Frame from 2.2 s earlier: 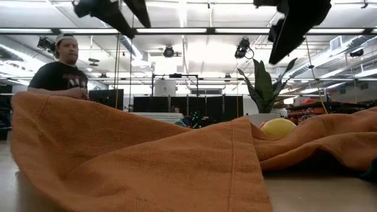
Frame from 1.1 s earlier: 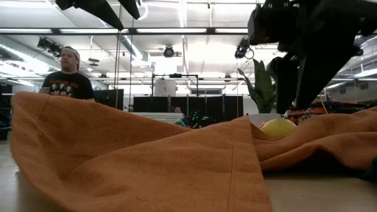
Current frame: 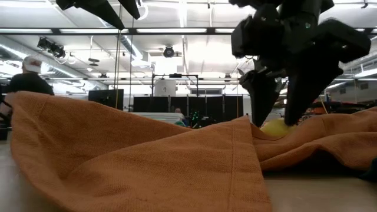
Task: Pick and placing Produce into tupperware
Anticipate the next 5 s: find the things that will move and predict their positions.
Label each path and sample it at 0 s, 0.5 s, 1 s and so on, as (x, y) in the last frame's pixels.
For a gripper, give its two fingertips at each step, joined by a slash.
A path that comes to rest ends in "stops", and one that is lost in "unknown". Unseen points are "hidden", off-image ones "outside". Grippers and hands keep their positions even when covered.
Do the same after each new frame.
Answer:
yellow lemon: (278, 130) (277, 130) (276, 131) (275, 131) (282, 130) (282, 130) (282, 131) (282, 131) (276, 131) (270, 130) (266, 130)
robot's right gripper: (286, 126)/(259, 128) (295, 143)/(263, 142) (295, 152)/(268, 150) (297, 141)/(277, 141) (279, 118)/(260, 121) (284, 123)/(259, 127) (309, 150)/(276, 148) (303, 148)/(277, 148) (288, 144)/(269, 146) (279, 142)/(268, 144) (285, 141)/(264, 145)

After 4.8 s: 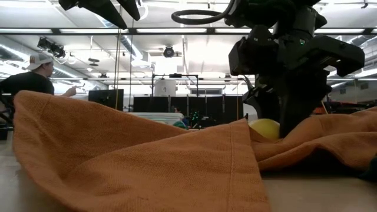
yellow lemon: (266, 130) (267, 131) (267, 130) (255, 122) (203, 80) (171, 59) (165, 69) (169, 87) (172, 106) (173, 110) hidden
robot's left gripper: (126, 28)/(138, 20) (126, 28)/(138, 20) (126, 28)/(138, 20) (126, 28)/(138, 20) (120, 22)/(131, 14) outside outside outside outside (114, 1)/outside outside
robot's right gripper: (282, 142)/(267, 145) (271, 135)/(254, 141) (276, 143)/(265, 147) (253, 130)/(247, 135) (195, 77)/(194, 83) (172, 54)/(175, 59) (153, 71)/(158, 74) (159, 102)/(165, 102) (166, 110)/(172, 109) (166, 111)/(171, 111) (166, 118)/(172, 117)

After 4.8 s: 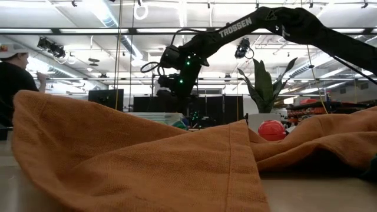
robot's left gripper: outside outside outside (112, 2)/outside (113, 2)/outside (113, 2)/outside (114, 2)/outside (115, 7)/(122, 1) stops
robot's right gripper: (168, 118)/(173, 117) (165, 118)/(171, 117) (166, 110)/(173, 109) (183, 78)/(190, 79) (195, 69)/(205, 70) (214, 96)/(224, 93) (216, 116)/(227, 112) (214, 116)/(228, 112) (231, 135)/(247, 127) (222, 141)/(239, 135) (224, 140)/(235, 135)

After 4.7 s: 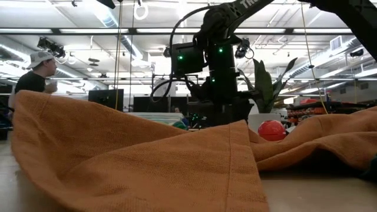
small dark fruit: hidden hidden (224, 123) (202, 98) (175, 77) (170, 75) (165, 83) (167, 96) (173, 108) (171, 108) hidden
robot's left gripper: (115, 7)/(122, 1) (115, 7)/(122, 1) (115, 7)/(122, 1) (115, 7)/(122, 1) (116, 6)/(123, 0) (121, 1)/outside outside stops
robot's right gripper: (222, 140)/(236, 135) (224, 139)/(233, 136) (224, 131)/(230, 129) (198, 89)/(204, 91) (169, 75)/(175, 78) (165, 72)/(170, 75) (159, 79)/(163, 83) (166, 97)/(170, 100) (169, 106)/(174, 109) stops

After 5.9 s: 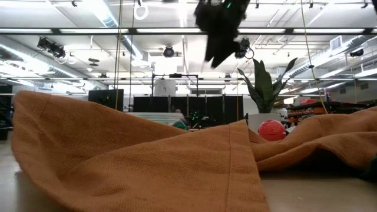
red apple: (272, 131) (272, 131) (272, 131) (272, 131) (272, 131) (272, 131) (269, 130) (262, 127) (226, 99) (191, 64) (171, 51)
robot's right gripper: (207, 63)/(211, 68) (257, 38)/(259, 44) (272, 82)/(277, 85) (266, 106)/(283, 108) (259, 124)/(281, 123) (257, 136)/(278, 133) (259, 137)/(274, 135) (253, 132)/(266, 132) (214, 96)/(227, 101) (180, 59)/(192, 67) (167, 46)/(177, 56)

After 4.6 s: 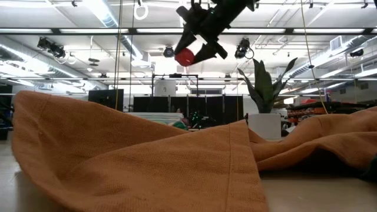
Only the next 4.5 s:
red apple: (184, 57) (168, 50) (155, 61) (152, 86) (152, 99) (153, 101) (153, 103) (156, 108) (158, 111) hidden
robot's right gripper: (177, 55)/(188, 63) (164, 47)/(173, 56) (144, 55)/(154, 61) (145, 87)/(156, 90) (146, 98)/(157, 101) (146, 100)/(156, 102) (146, 101)/(156, 104) (149, 108)/(159, 111) (149, 112)/(159, 115) (148, 111)/(159, 115)

